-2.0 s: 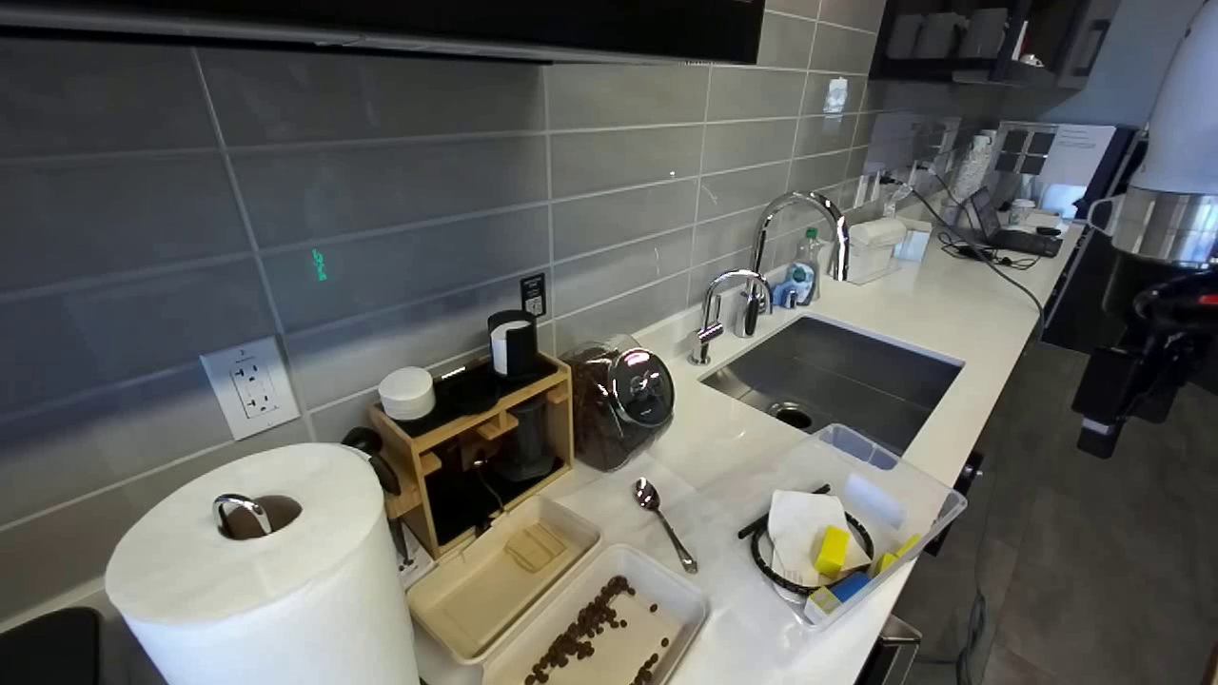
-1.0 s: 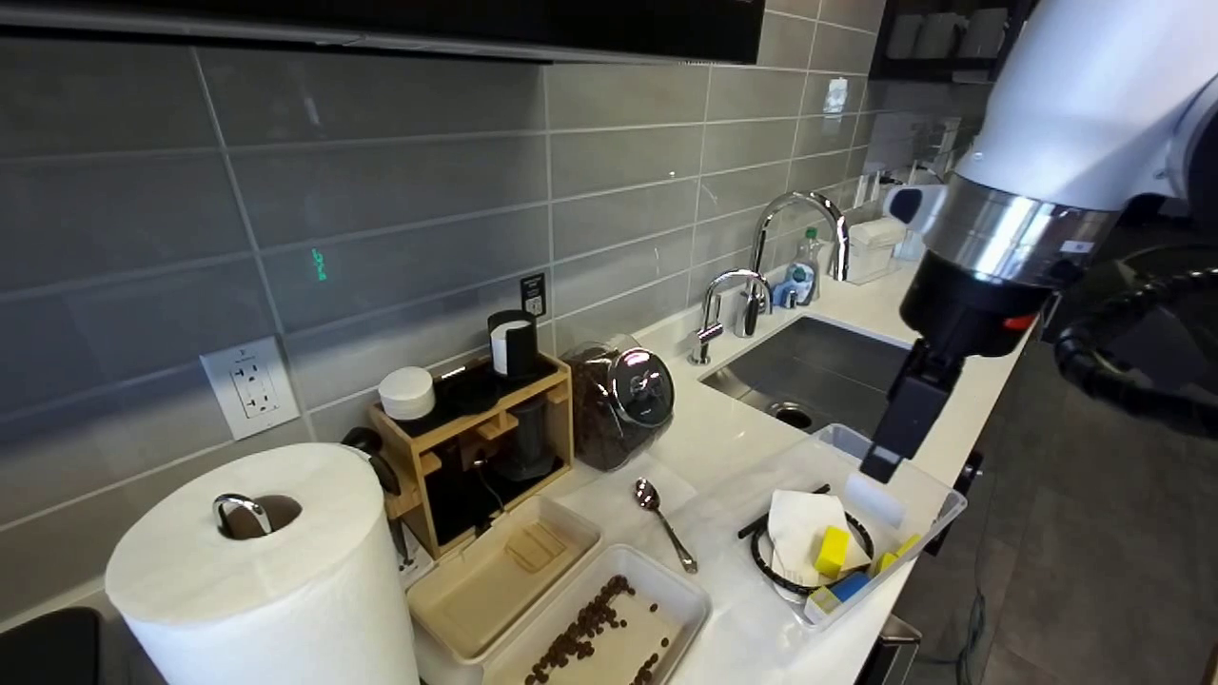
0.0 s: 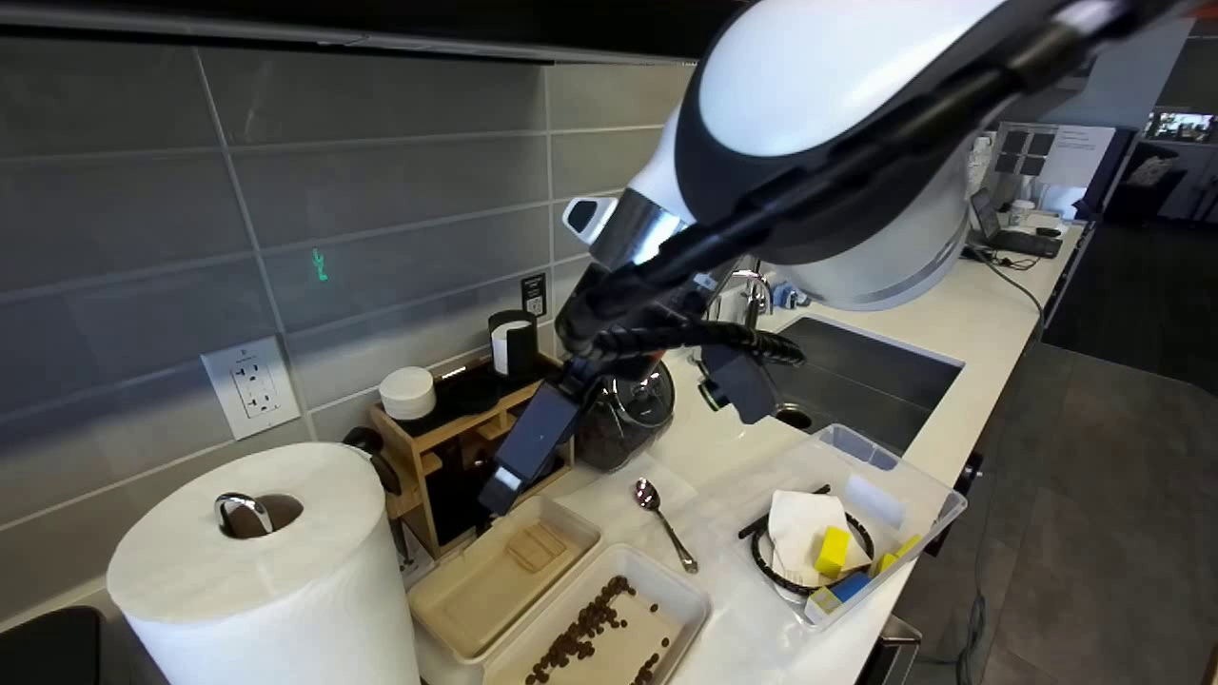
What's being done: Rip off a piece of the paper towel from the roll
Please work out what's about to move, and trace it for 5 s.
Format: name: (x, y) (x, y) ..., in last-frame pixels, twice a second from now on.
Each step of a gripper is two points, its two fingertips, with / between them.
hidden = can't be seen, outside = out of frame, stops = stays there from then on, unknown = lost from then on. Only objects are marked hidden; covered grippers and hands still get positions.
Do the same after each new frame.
gripper: (539, 450)/(500, 501) (525, 450)/(483, 498) (489, 424)/(437, 467) (448, 424)/(390, 458) (411, 423)/(353, 448) (384, 434)/(358, 444) (355, 451)/(354, 451) (369, 450)/(345, 466) (394, 420)/(356, 466) (377, 440)/(359, 491) (365, 482)/(364, 500)

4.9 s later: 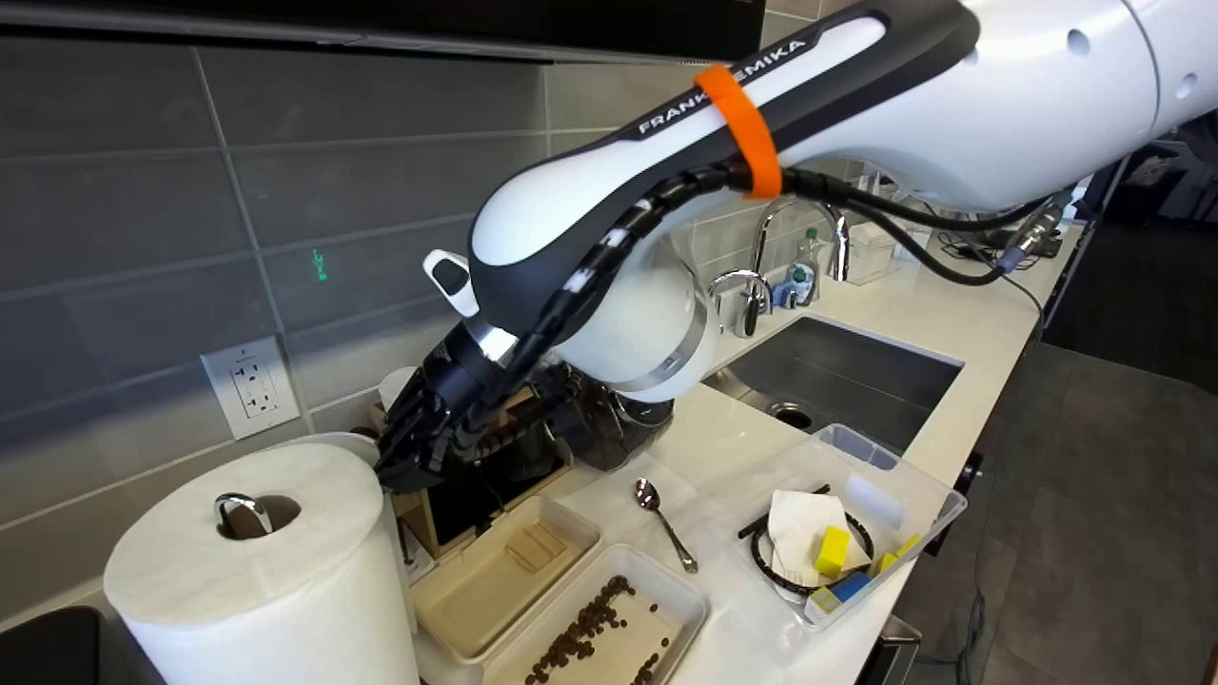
white paper towel roll: (265, 580) (271, 578) (288, 573) stops
small white paper towel piece: (386, 506) (395, 511) (414, 524) (425, 548) (438, 581) (448, 616) (451, 624) (464, 593) (508, 543) (571, 528) (627, 534)
gripper: (366, 474)/(364, 497) (367, 505)/(367, 506) (396, 508)/(396, 509) (406, 522)/(406, 523) (423, 566)/(423, 566) (468, 660)/(468, 661) (468, 659)/(467, 660) (483, 616)/(483, 617) (536, 549)/(536, 549) (581, 523)/(581, 524) (621, 518)/(621, 519)

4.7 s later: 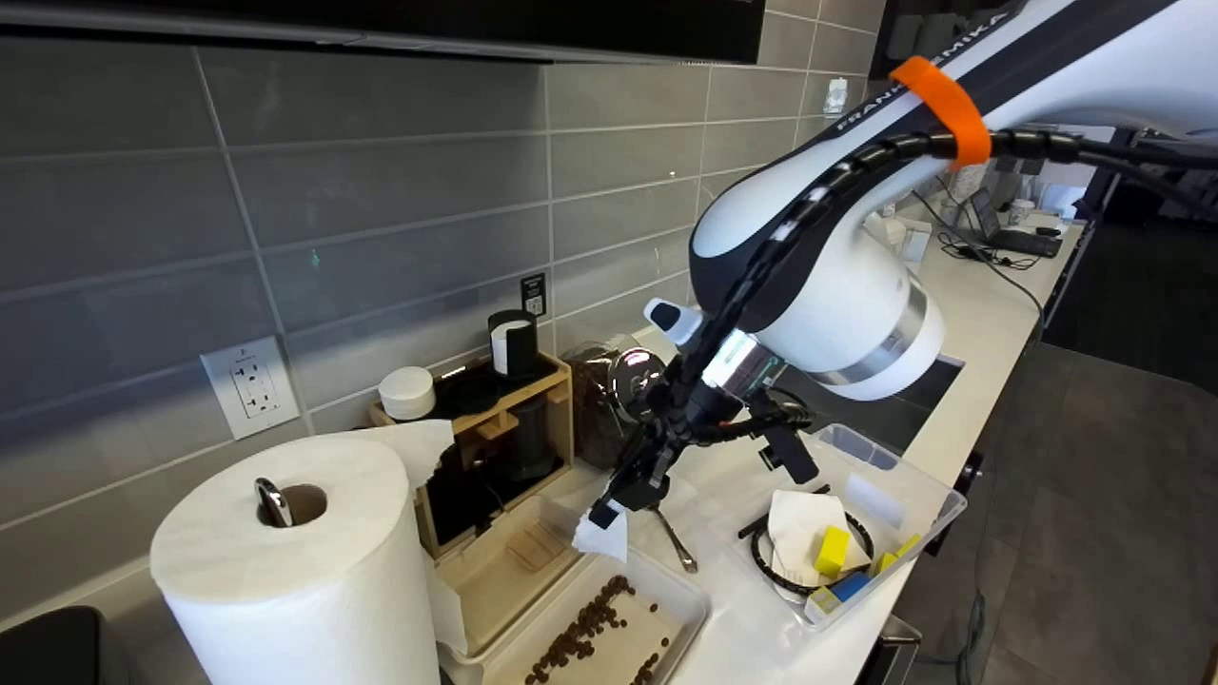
small white paper towel piece: (601, 533) (662, 530) (733, 518) (768, 509) (759, 476) (733, 447) (692, 451) hidden hidden (660, 505) (657, 508)
gripper: (599, 521)/(599, 522) (655, 515)/(655, 516) (744, 493)/(744, 494) (765, 492)/(764, 492) (755, 467)/(755, 468) (736, 427)/(735, 427) (671, 439)/(670, 439) (652, 446)/(652, 447) (662, 450)/(646, 472) (705, 457)/(672, 498) (706, 433)/(672, 465)

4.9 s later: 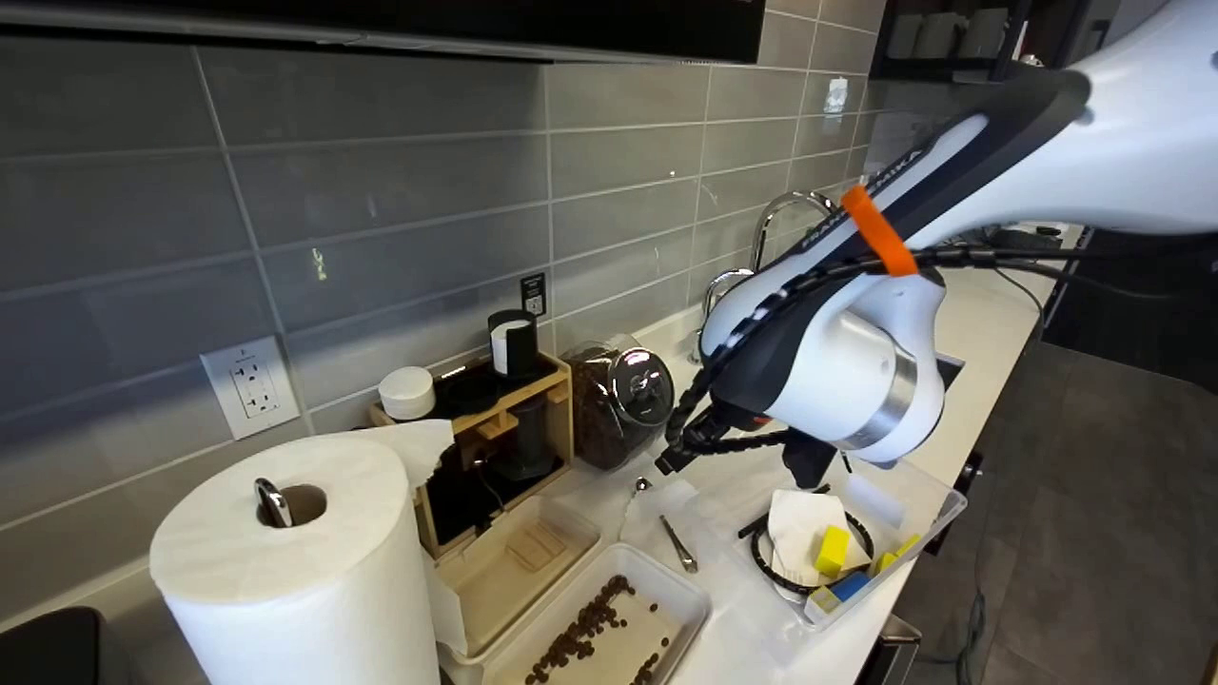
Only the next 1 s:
gripper: (697, 434)/(663, 469) (768, 457)/(733, 487) (812, 421)/(775, 447)

